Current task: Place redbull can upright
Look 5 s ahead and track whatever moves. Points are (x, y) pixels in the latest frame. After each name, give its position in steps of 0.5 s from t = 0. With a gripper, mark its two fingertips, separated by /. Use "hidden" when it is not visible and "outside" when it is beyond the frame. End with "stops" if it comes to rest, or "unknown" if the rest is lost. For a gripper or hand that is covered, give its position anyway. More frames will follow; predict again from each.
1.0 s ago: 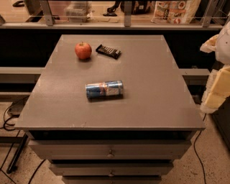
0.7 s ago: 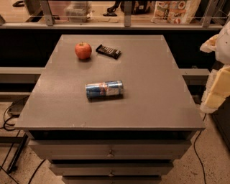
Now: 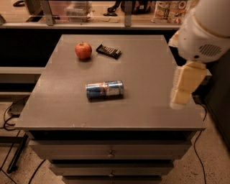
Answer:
blue and silver Red Bull can: (105, 90) (105, 90) (105, 90) (105, 90) (105, 90) (105, 90) (105, 90) (105, 87) (103, 79) (106, 71) (105, 74)
robot gripper: (176, 107)/(178, 72) (146, 105)/(145, 70) (135, 107)/(134, 73) (119, 109)/(118, 76) (103, 111)/(102, 80) (102, 109)/(102, 82) (102, 106)/(102, 84) (100, 96)/(101, 81) (98, 88)/(100, 73) (99, 80)/(102, 65) (99, 84)/(102, 69)

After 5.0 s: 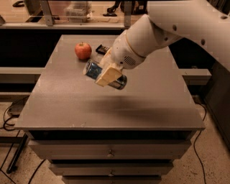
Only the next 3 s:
blue and silver Red Bull can: (105, 74) (106, 73) (111, 71) (115, 71) (116, 73) (117, 76) (119, 77)
robot gripper: (99, 84)/(102, 69) (100, 81)/(104, 66) (104, 78)/(109, 63) (109, 78)/(114, 63) (110, 80)/(116, 65) (111, 82)/(117, 67) (113, 82)/(119, 68)

